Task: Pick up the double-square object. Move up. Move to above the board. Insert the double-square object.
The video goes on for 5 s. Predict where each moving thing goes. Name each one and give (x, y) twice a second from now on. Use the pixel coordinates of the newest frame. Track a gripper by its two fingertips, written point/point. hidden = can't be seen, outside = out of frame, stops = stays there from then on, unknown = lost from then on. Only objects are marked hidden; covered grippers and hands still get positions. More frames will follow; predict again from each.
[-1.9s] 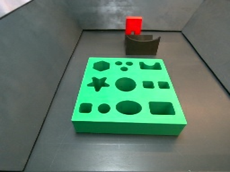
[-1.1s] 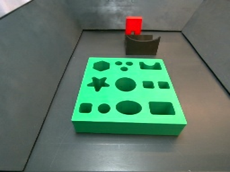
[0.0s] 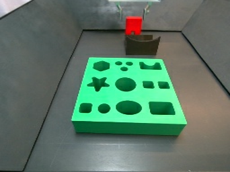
red double-square block: (133, 30) (132, 29) (131, 29) (129, 29) (131, 19) (138, 9) (149, 1) (154, 0) (156, 0) stops
gripper: (143, 21)/(124, 21) (139, 26)/(127, 26) (137, 26)/(128, 26) (135, 26)/(127, 26) (137, 14)/(128, 15) (146, 1)/(136, 0) outside outside outside stops

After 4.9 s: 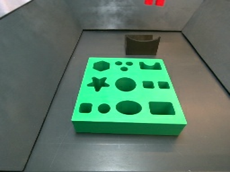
red double-square block: (157, 0) (157, 0) (157, 0) (157, 0) (157, 0) (153, 0) (143, 0) (127, 0) (121, 0) (134, 0) (149, 0)

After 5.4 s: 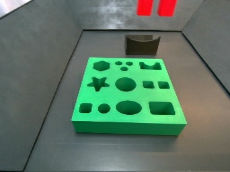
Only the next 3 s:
red double-square block: (160, 0) (170, 0) (179, 14) (175, 35) (164, 58) (162, 63) (161, 66)
gripper: outside outside (192, 1)/(173, 3) (185, 30)/(167, 33) (173, 55)/(156, 57) (164, 62)/(147, 64) (173, 63)/(156, 64)

